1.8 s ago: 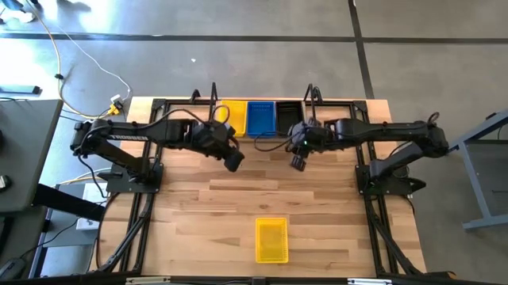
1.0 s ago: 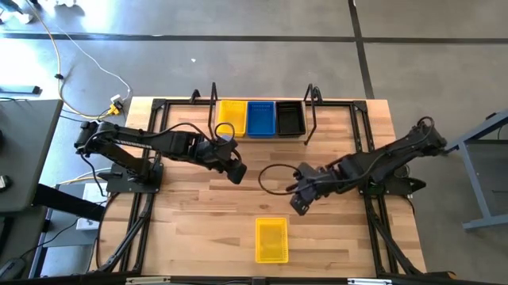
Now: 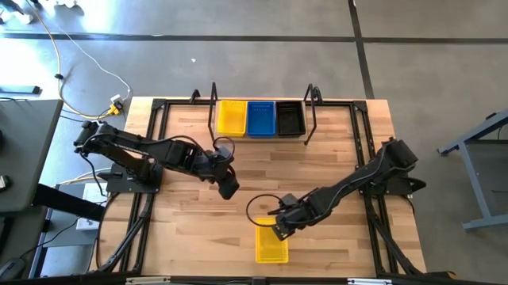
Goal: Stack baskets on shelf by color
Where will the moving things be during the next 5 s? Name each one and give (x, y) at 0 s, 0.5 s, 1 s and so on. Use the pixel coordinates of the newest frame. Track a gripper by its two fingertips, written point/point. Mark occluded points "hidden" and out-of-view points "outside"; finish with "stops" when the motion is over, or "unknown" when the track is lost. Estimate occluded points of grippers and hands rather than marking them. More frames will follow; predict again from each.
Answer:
yellow plastic basket: (271, 240) (277, 242) (274, 235) (257, 205) (246, 182) (242, 167) (237, 152) (234, 148) (232, 150) (231, 147) (230, 132)
robot's left gripper: (233, 176)/(236, 180) (232, 182)/(234, 187) (231, 187)/(233, 192) (230, 194)/(231, 200) (231, 194)/(230, 200) (228, 179)/(227, 186) (227, 166)/(226, 173) (228, 162)/(227, 168) (228, 166)/(228, 166) (225, 167)/(225, 167) (227, 155)/(227, 155)
robot's right gripper: (285, 229)/(291, 224) (284, 228)/(288, 226) (276, 216)/(276, 216) (263, 188)/(263, 188) (255, 163)/(255, 163) (253, 145)/(253, 145) (250, 135)/(250, 135) (247, 139)/(247, 139) (247, 141)/(247, 141) (246, 137)/(249, 136) (252, 116)/(259, 114)

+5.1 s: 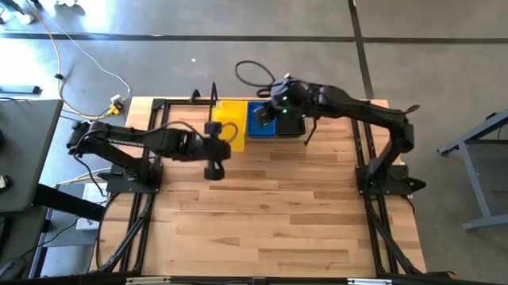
yellow plastic basket: (229, 129) (235, 114) (234, 113) (234, 115) (232, 118) stops
robot's left gripper: (230, 151)/(230, 151) (234, 133)/(234, 133) (235, 129)/(235, 129) (234, 131)/(234, 131) (234, 129)/(234, 133) (234, 123)/(235, 131) (225, 133)/(225, 140) (212, 149)/(212, 156) (206, 151)/(206, 158) stops
robot's right gripper: (256, 112)/(262, 108) (268, 96)/(274, 92) (271, 91)/(277, 87) (272, 91)/(278, 87) (271, 91)/(277, 88) (271, 91)/(277, 88) (269, 98)/(274, 93) (265, 105)/(271, 101) (287, 93)/(292, 88) (329, 101)/(334, 95) (327, 131)/(330, 125)

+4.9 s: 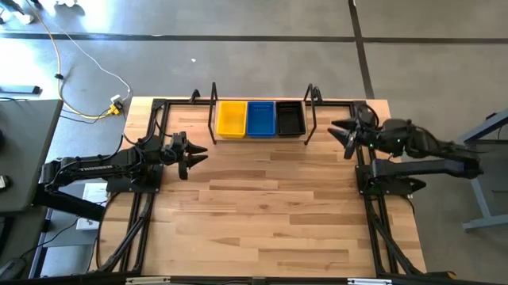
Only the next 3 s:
robot's right gripper: (327, 127)/(330, 121) (323, 146)/(325, 140) (318, 157)/(319, 151) stops

